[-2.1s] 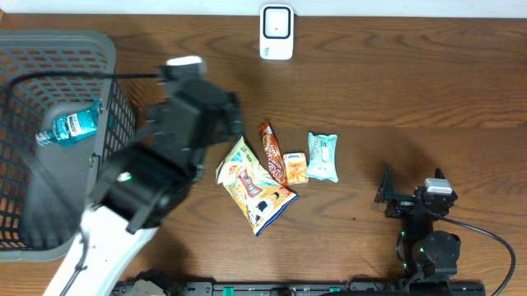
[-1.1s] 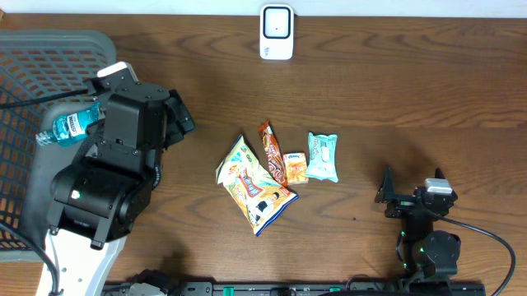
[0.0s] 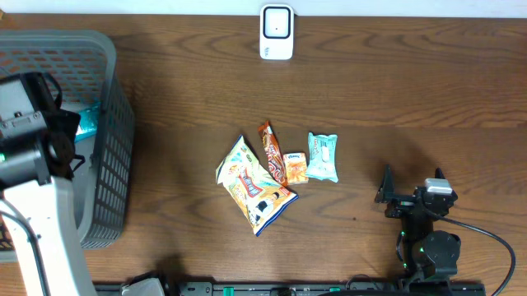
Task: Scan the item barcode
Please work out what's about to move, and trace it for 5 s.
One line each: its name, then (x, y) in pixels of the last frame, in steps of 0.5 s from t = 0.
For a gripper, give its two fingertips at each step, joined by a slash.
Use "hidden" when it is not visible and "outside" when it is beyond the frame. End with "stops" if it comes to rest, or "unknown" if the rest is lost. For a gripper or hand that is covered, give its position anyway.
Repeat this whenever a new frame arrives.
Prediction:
blue mouthwash bottle: (72, 126) (72, 126) (72, 126) (72, 126) (72, 126) (72, 126) (74, 133) (77, 143) (80, 153) (81, 155) (77, 160)
robot's left gripper: (35, 173)/(53, 124) (47, 178)/(60, 132) (49, 170)/(60, 124) (53, 160)/(56, 115) (66, 147)/(63, 109) (81, 148)/(77, 113) (83, 146)/(81, 121) (90, 174)/(91, 149) (84, 185)/(84, 151) (86, 186)/(87, 152) (84, 182)/(87, 159)

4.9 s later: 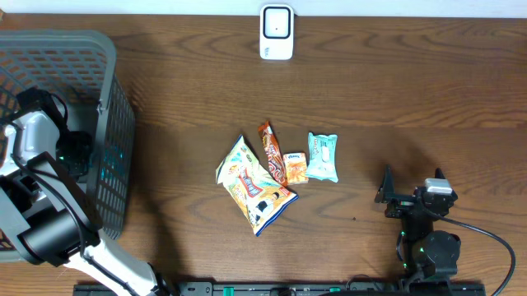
blue mouthwash bottle: (81, 155) (68, 174) (43, 143) (70, 113) (229, 106) (325, 134) (341, 147) (341, 153) (341, 160) stops
yellow snack bag: (254, 187) (254, 187) (254, 187) (254, 187) (254, 187) (254, 187) (250, 188) (245, 189) (240, 190) stops
red candy bar: (273, 153) (273, 153) (273, 153) (273, 153) (273, 153) (273, 153) (267, 152) (260, 150) (253, 148) stops
small orange tissue pack: (296, 168) (296, 168) (296, 168) (296, 168) (296, 168) (296, 168) (290, 167) (282, 166) (275, 165) stops
light teal wipes packet: (322, 157) (322, 157) (322, 157) (322, 157) (322, 157) (322, 157) (316, 158) (309, 160) (301, 161) stops
robot's left gripper: (86, 180)/(88, 157) (74, 195)/(79, 171) (28, 158)/(27, 125) (74, 117)/(78, 88) (232, 99)/(252, 81) (323, 123)/(345, 116) (325, 142)/(348, 139) (314, 147)/(338, 149) (311, 146)/(347, 153) (263, 61)/(315, 71) outside

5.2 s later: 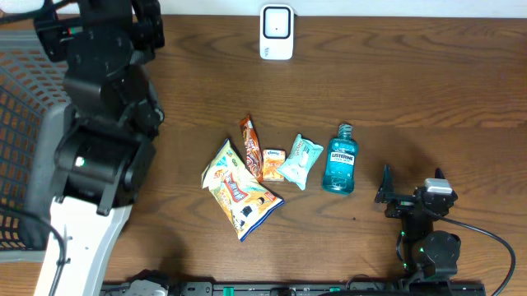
robot's left gripper: (52, 2)/outside (18, 65)/(108, 62) outside/(47, 160) outside/(56, 176) (22, 237)/(116, 249) (47, 234)/(138, 254) (64, 278)/outside (61, 269)/outside outside/(44, 275) (10, 238)/(69, 224) (69, 183)/(113, 169)
robot's right gripper: (388, 165)/(435, 169) (388, 165)/(435, 169) (388, 165)/(435, 169) (388, 165)/(435, 169) (388, 165)/(435, 169) (388, 165)/(435, 169) (389, 165)/(435, 169) (374, 167)/(416, 166) (361, 171)/(396, 165) (344, 158)/(375, 160) (329, 167)/(363, 174)

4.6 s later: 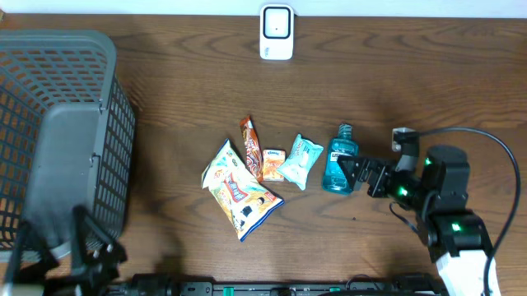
blue mouthwash bottle: (341, 161) (341, 161) (341, 161) (341, 162) (341, 161) (333, 159) (314, 171) (305, 173) stops
yellow snack bag: (239, 191) (239, 191) (239, 191) (239, 191) (239, 191) (239, 191) (233, 194) (229, 197) stops
red candy bar: (252, 148) (252, 148) (252, 148) (252, 148) (252, 148) (252, 148) (243, 146) (236, 145) stops
small orange tissue pack: (273, 165) (273, 165) (273, 165) (273, 165) (273, 165) (273, 165) (262, 167) (253, 168) stops
light teal wipes packet: (300, 161) (300, 161) (300, 161) (300, 161) (300, 161) (297, 161) (283, 166) (275, 167) stops
robot's left gripper: (26, 222)/(79, 208) (76, 180)/(121, 167) (98, 173)/(141, 163) (104, 173)/(146, 163) (130, 166)/(180, 173) (145, 168)/(190, 175) stops
robot's right gripper: (340, 158)/(369, 161) (328, 161)/(365, 168) (325, 154)/(355, 158) (329, 167)/(355, 169) (331, 166)/(351, 168) (320, 166)/(340, 165) (304, 181)/(316, 179) (304, 180)/(307, 179) stops

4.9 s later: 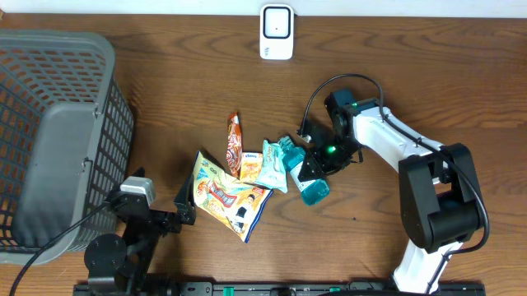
blue mouthwash bottle: (303, 172) (304, 170) (305, 167) (307, 166) (310, 165) (311, 166) (317, 167) (310, 141) (299, 113) (298, 100) (296, 93)
robot's right gripper: (302, 178)/(306, 177) (302, 178)/(306, 176) (302, 177)/(306, 176) (304, 169)/(317, 164) (294, 146)/(324, 137) (284, 140)/(309, 127) (298, 139)/(305, 136) (296, 115)/(302, 113) (296, 81)/(303, 81) (296, 69)/(303, 69) (298, 64)/(305, 64)

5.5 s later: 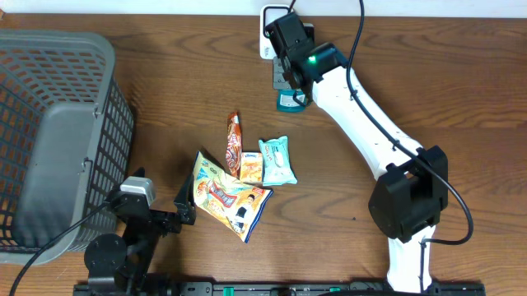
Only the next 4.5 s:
blue mouthwash bottle: (292, 87) (295, 88) (296, 89) (295, 91) (294, 91) (292, 98) (294, 125) stops
robot's right gripper: (291, 73)/(298, 73) (289, 73)/(308, 76) (272, 69)/(312, 56) (282, 86)/(310, 62) (280, 91)/(298, 75) (286, 86)/(293, 82) (298, 116)/(300, 114) (305, 115)/(305, 112) stops

